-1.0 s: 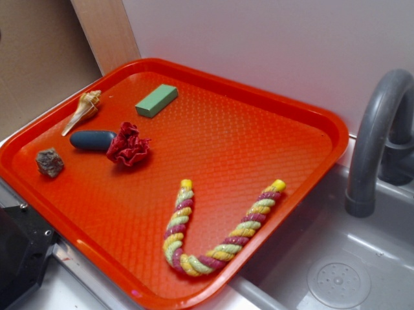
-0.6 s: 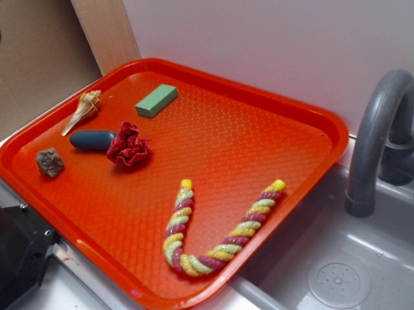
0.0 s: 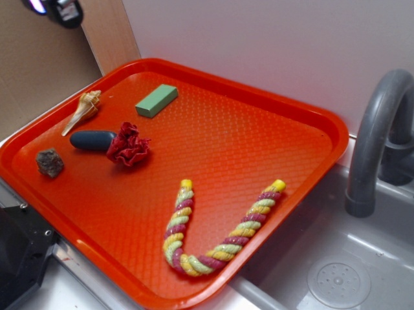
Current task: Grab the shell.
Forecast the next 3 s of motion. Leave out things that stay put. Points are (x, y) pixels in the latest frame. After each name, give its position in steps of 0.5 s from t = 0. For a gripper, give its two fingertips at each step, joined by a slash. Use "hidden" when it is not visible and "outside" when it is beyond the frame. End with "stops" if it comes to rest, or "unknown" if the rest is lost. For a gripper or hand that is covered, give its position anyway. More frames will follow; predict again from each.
tan spiral seashell: (85, 108) (85, 108) (85, 108) (85, 108) (85, 107) (85, 103) (89, 72)
robot's right gripper: (45, 11)/(69, 21) (45, 31)/(69, 47) (60, 68)/(83, 86) (74, 101)/(96, 119) (84, 106)/(102, 120) (86, 104)/(103, 119) (96, 34)/(119, 50)

